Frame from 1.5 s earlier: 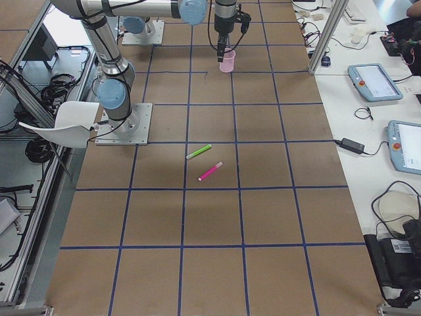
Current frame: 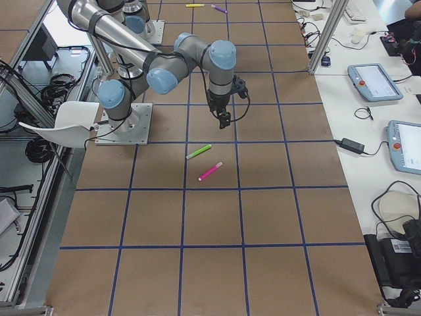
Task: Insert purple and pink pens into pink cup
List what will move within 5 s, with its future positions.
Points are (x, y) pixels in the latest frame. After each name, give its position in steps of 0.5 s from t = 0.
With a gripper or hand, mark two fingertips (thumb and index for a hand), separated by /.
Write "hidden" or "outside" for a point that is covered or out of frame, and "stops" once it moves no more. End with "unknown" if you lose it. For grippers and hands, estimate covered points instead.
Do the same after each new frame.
pink pen: (210, 171) (210, 171) (210, 171) (210, 171) (210, 171) (210, 171) (210, 171) (222, 164) (231, 135) (240, 101) (244, 72)
left gripper: (222, 128)/(227, 124) (219, 150)/(215, 144) (216, 172)/(203, 164) (214, 180)/(200, 171) (213, 182)/(199, 174) (209, 181)/(200, 176) (206, 180)/(201, 178) (217, 173)/(213, 172) (229, 143)/(225, 143) (240, 108)/(236, 108) (245, 77)/(241, 77)

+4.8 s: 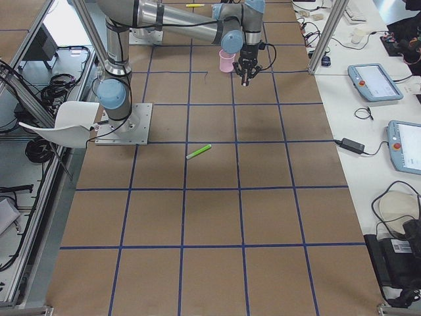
pink pen: (246, 78) (238, 58) (231, 50) (227, 50) (225, 51) (226, 56) (228, 61) stops
left gripper: (247, 85)/(243, 85) (240, 62)/(237, 62) (233, 51)/(229, 51) (228, 49)/(224, 49) (225, 49)/(222, 49) (227, 49)/(220, 49) (240, 49)/(226, 48) (252, 53)/(237, 50) (250, 60)/(244, 53) (247, 63)/(246, 55) (244, 61)/(244, 53)
human hand: outside outside outside outside (404, 9)/(408, 4) (399, 22)/(399, 19) (396, 35)/(391, 35) stops

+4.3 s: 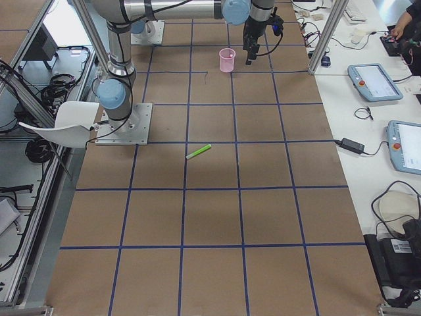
purple pen: hidden hidden hidden (233, 48) (229, 55) (227, 60) stops
left gripper: (248, 65)/(247, 55) (245, 62)/(245, 54) (242, 59)/(243, 52) (239, 58)/(240, 51) (235, 59)/(236, 52) (231, 60)/(233, 53) stops

